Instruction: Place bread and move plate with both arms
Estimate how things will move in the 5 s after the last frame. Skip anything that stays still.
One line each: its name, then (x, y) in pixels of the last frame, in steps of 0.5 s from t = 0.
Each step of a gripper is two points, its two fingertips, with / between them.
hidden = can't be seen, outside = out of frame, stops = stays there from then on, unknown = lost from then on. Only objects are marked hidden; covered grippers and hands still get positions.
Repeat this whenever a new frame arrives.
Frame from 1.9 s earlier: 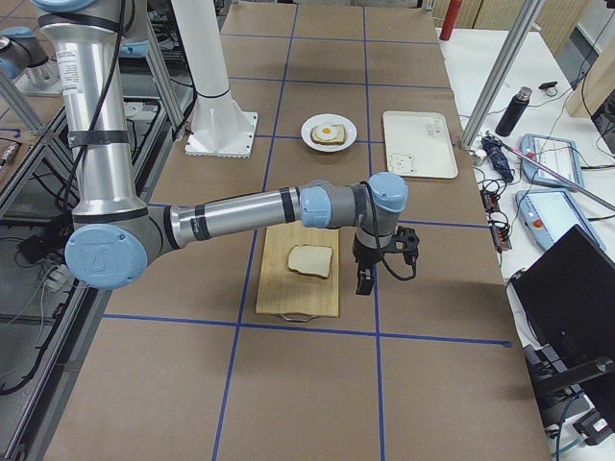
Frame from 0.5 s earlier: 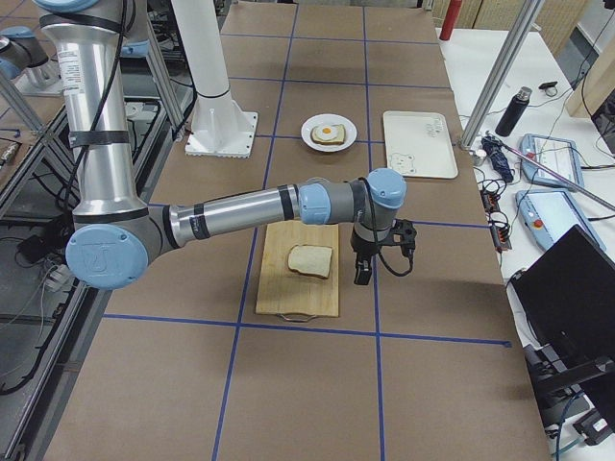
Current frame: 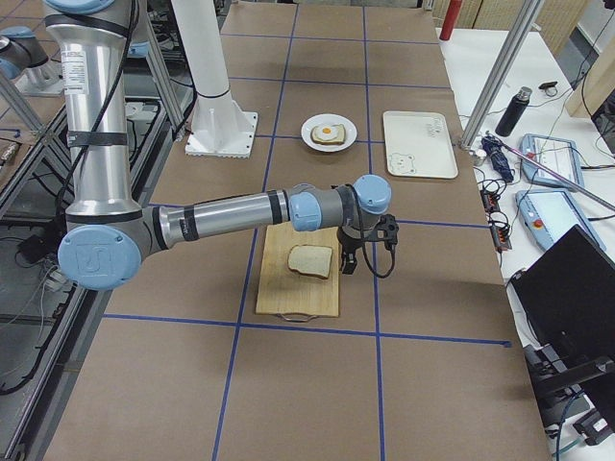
robot's right gripper: (342, 241)/(343, 270) (323, 243)/(323, 271) (316, 253)/(314, 279) (317, 257)/(315, 280) (316, 259)/(315, 280) (315, 262)/(314, 281) (314, 268)/(313, 277) (314, 270)/(313, 272) (324, 247)/(323, 249) (353, 188)/(353, 189) (354, 127)/(354, 128)

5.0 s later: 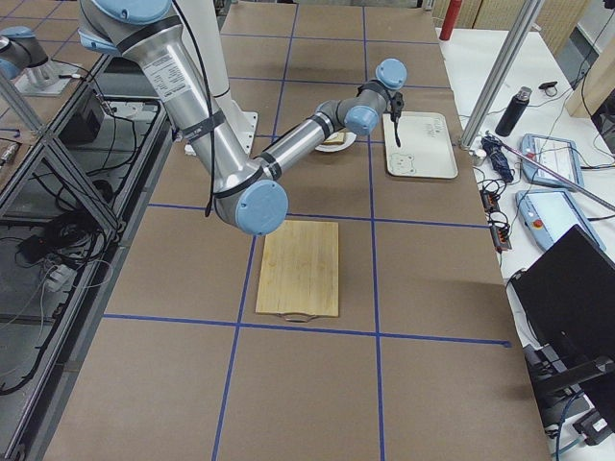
robot's left gripper: outside/(350, 0) outside outside outside outside outside outside (359, 12)/(360, 16) (357, 45)/(362, 46) (343, 84)/(349, 85) (336, 105)/(340, 105)
robot's right gripper: (353, 125)/(353, 126) (338, 106)/(338, 107) (329, 104)/(329, 105) (334, 105)/(334, 106) (354, 114)/(354, 116) (376, 135)/(373, 150) (381, 155)/(376, 173) (390, 190)/(389, 215) (383, 222)/(384, 250) (375, 227)/(375, 255) (372, 227)/(373, 255)

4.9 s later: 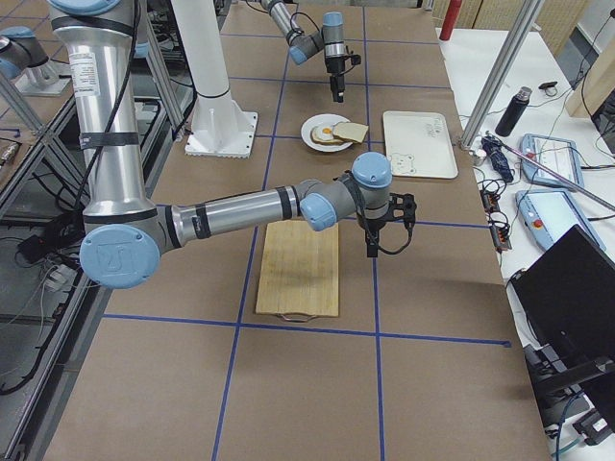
plain bread slice: (350, 132) (350, 132) (350, 132) (350, 132) (350, 132) (351, 132) (356, 132) (360, 132) (382, 129) (413, 126) (425, 130)
white plate with egg toast: (329, 133) (329, 133) (329, 133) (329, 133) (329, 133) (330, 132) (335, 130) (340, 128) (362, 127) (393, 127) (406, 132)
robot's left gripper: (336, 103)/(341, 103) (339, 106)/(342, 103) (334, 110)/(336, 107) (328, 116)/(330, 113) (322, 121)/(323, 119) (319, 124)/(319, 122) (319, 121)/(319, 121) (327, 117)/(327, 117) (345, 113)/(346, 113) (376, 117)/(377, 116) (391, 126)/(391, 126)

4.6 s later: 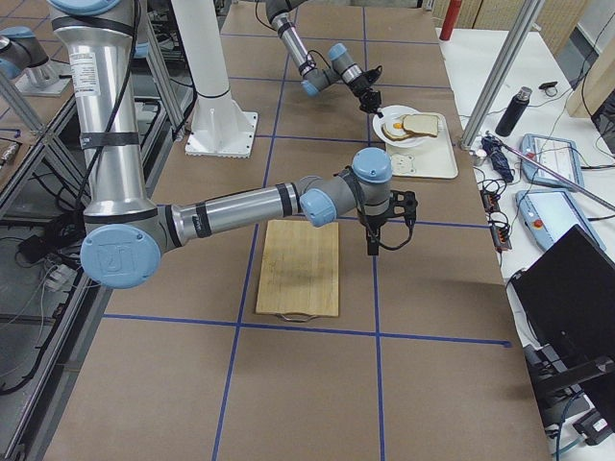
plain bread slice: (421, 125) (427, 132) (433, 140) stops
white plate with egg toast: (401, 127) (408, 133) (415, 140) (419, 145) stops
robot's left gripper: (382, 119)/(382, 119) (392, 128)/(393, 127) (398, 133)/(399, 133) (393, 135)/(400, 130) (362, 107)/(374, 95) (342, 73)/(351, 61) (353, 48)/(354, 44) (355, 26)/(351, 34) (349, 11)/(345, 19) (343, 4)/(340, 12) (337, 4)/(334, 12)
robot's right gripper: (374, 226)/(374, 253) (373, 228)/(373, 255) (373, 227)/(372, 255) (372, 227)/(372, 254) (373, 226)/(373, 253) (374, 225)/(374, 252) (376, 225)/(377, 252) (379, 227)/(381, 254) (381, 232)/(384, 259) (368, 250)/(373, 278) (359, 254)/(363, 284)

